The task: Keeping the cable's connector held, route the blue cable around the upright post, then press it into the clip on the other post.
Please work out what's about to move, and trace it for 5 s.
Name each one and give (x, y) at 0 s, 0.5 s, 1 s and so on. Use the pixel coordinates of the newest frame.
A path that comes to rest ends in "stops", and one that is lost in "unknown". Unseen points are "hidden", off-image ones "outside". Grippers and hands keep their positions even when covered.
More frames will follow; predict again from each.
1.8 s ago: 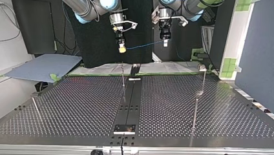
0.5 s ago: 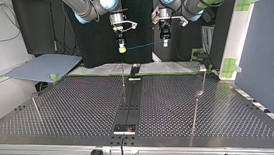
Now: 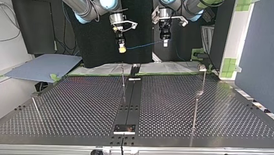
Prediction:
blue cable: (152, 44) (152, 44) (152, 44) (152, 44) (152, 44) (152, 44) (152, 42) (152, 42) (154, 47) (157, 57) (161, 67)
robot's left gripper: (165, 45) (165, 45) (165, 45) (165, 45) (165, 44) (165, 44) (165, 44) (165, 44) (169, 45) (172, 55) (183, 67)
robot's right gripper: (122, 49) (122, 49) (122, 49) (122, 49) (122, 49) (122, 49) (122, 44) (122, 43) (128, 51) (129, 63) (130, 75)

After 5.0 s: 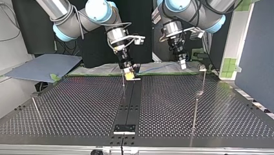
blue cable: (161, 67) (169, 78) (177, 89) (181, 101) (184, 108) (183, 108) (179, 102) (177, 102) (175, 101) (173, 95) (171, 90)
robot's left gripper: (183, 67) (204, 80) (214, 96) (224, 112) (231, 121) (226, 123) (211, 120) (206, 118) (203, 115) (197, 108) (194, 108)
robot's right gripper: (130, 75) (134, 85) (137, 95) (142, 103) (144, 114) (145, 113) (145, 108) (145, 98) (143, 90) (142, 85) (140, 78)

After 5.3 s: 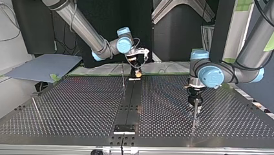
blue cable: (170, 87) (168, 84) (166, 83) (165, 83) (164, 84) (164, 84) (164, 84) (164, 84) (164, 83) (164, 84) (165, 85)
robot's right gripper: (139, 72) (138, 65) (135, 57) (131, 53) (128, 53) (123, 52) (119, 51) (116, 51) (112, 49) (108, 52) (108, 58)

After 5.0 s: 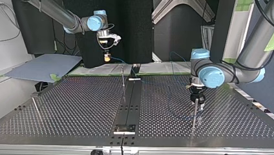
robot's left gripper: (197, 106) (198, 106) (198, 106) (197, 106) (199, 104) (199, 104) (201, 104) (200, 101) (201, 100) (202, 97) (205, 97)

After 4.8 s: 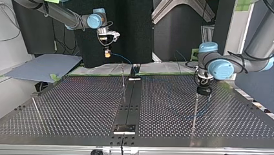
robot's left gripper: (204, 98) (204, 95) (201, 94) (201, 93) (202, 89) (201, 82) (207, 86) (214, 93) (207, 99) (214, 104) (203, 96)

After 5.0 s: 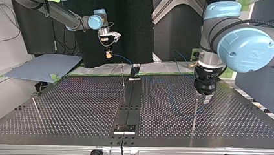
robot's left gripper: (203, 96) (200, 95) (203, 92) (207, 91) (197, 95) (167, 93) (159, 94) (164, 100) (171, 104) (174, 104) (174, 102)

